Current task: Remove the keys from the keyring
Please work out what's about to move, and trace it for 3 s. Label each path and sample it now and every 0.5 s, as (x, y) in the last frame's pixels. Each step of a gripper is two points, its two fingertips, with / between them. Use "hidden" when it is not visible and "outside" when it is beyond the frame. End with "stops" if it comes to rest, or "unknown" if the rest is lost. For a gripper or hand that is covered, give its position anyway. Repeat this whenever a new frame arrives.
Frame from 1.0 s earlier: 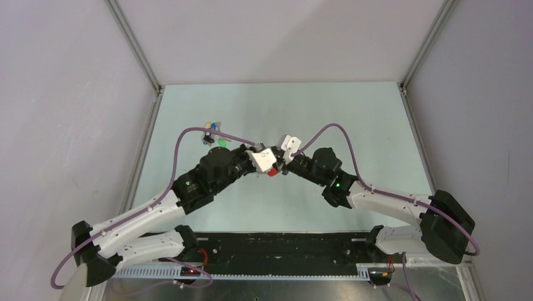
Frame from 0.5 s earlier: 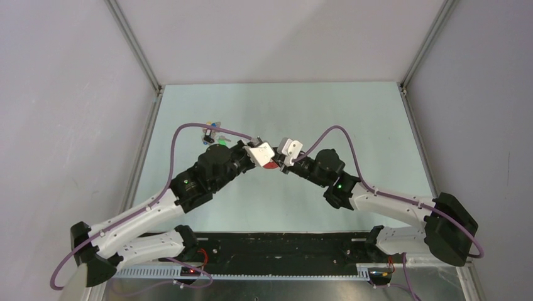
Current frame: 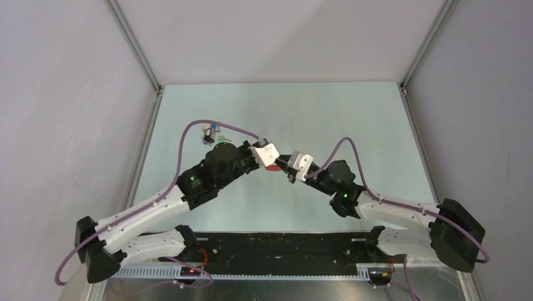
metal keyring holder with red grip: (270, 160) (279, 150) (298, 141) (310, 140) (319, 143) (327, 146) (334, 148)
robot's left gripper: (262, 145)/(262, 145) (255, 137)/(255, 137) (223, 121)/(223, 121) (211, 125)/(220, 128) (212, 109)/(237, 115) (206, 131)/(233, 134) (185, 134)/(215, 134)
robot's right gripper: (267, 154)/(267, 154) (279, 141)/(279, 141) (304, 130)/(304, 130) (320, 129)/(320, 129) (331, 127)/(331, 127) (349, 115)/(372, 120) (380, 115)/(408, 121)

